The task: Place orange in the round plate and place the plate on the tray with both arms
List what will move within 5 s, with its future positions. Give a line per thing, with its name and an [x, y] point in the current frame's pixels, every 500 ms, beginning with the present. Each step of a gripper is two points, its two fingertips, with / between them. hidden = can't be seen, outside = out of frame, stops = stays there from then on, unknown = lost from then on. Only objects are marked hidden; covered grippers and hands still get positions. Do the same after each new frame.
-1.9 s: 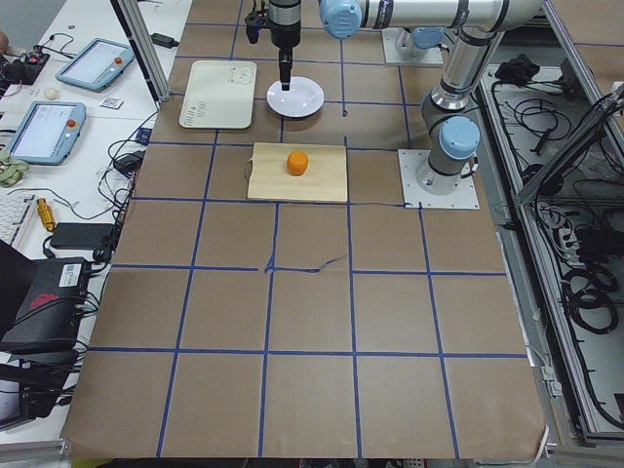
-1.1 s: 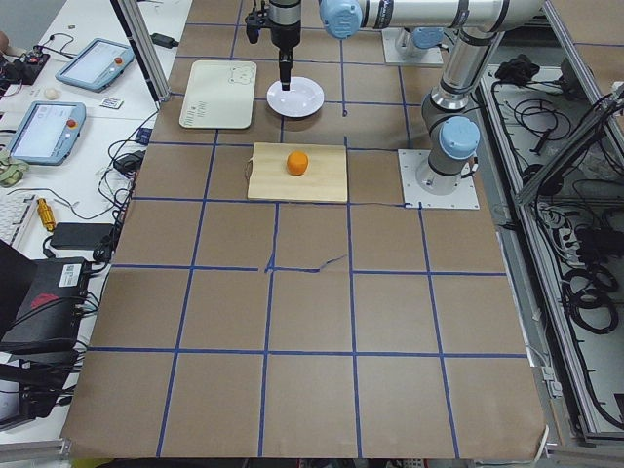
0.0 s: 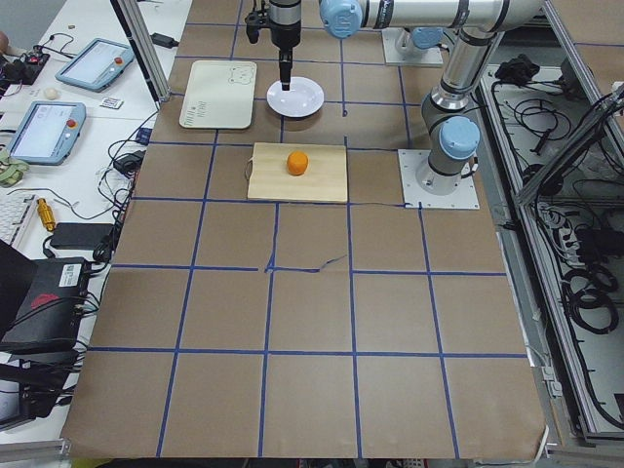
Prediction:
orange: [297, 163] [297, 163] [297, 163] [297, 163] [297, 163] [297, 163] [298, 163] [298, 163] [298, 164] [285, 152] [276, 138]
robot's left gripper: [287, 91]/[287, 71] [287, 91]/[288, 71] [289, 100]/[289, 80] [295, 131]/[292, 110] [305, 161]/[300, 140] [303, 168]/[296, 148] [299, 170]/[292, 150] [300, 174]/[293, 154] [300, 176]/[294, 157] [294, 173]/[289, 157] [270, 143]/[264, 127]

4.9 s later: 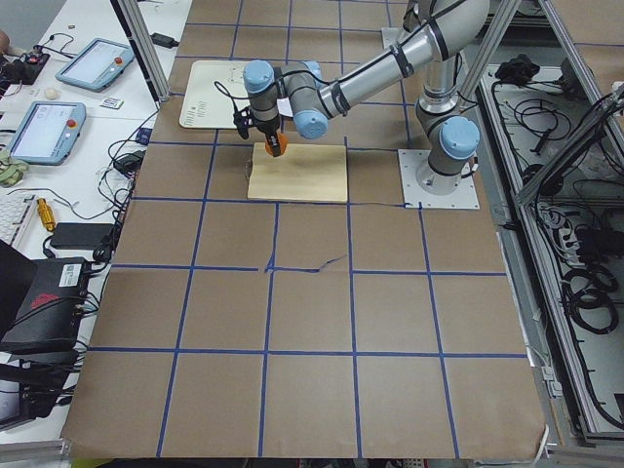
orange: [276, 144] [276, 123] [275, 102] [278, 91] [285, 95] [292, 99] stops
robot's left gripper: [277, 156]/[272, 140] [266, 116]/[259, 100] [274, 102]/[267, 87] [283, 98]/[276, 84] [294, 98]/[286, 82] [280, 93]/[273, 73] [261, 96]/[255, 75] [261, 100]/[256, 78] [273, 103]/[268, 82] [286, 101]/[283, 81] [289, 101]/[286, 81]
robot's right gripper: outside outside outside outside outside [288, 14]/[290, 5] [294, 54]/[298, 48] [299, 83]/[303, 76] [300, 90]/[304, 83] [299, 92]/[303, 87] [298, 91]/[300, 89]

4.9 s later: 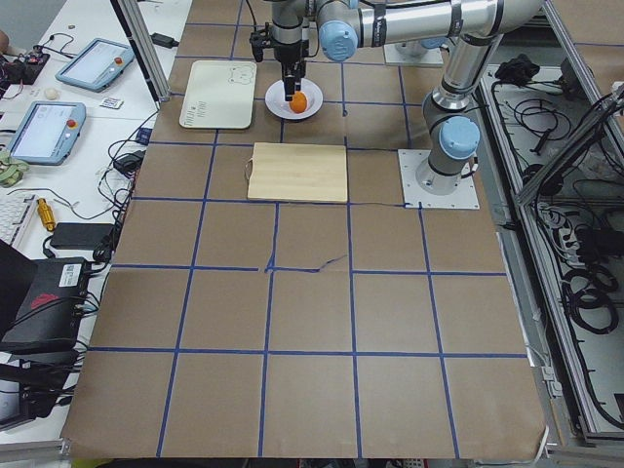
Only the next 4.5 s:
orange: [297, 101] [289, 100] [276, 96] [249, 85] [221, 75] [214, 84] [210, 89] stops
round white plate: [293, 98] [287, 94] [275, 89] [249, 79] [224, 69] [220, 78] [217, 85] stops
robot's right gripper: [298, 91]/[300, 89] [295, 88]/[296, 87] [282, 76]/[282, 76] [262, 59]/[262, 59] [232, 60]/[233, 60] [225, 70]/[226, 70] [223, 64]/[228, 63] [223, 26]/[233, 21] outside outside

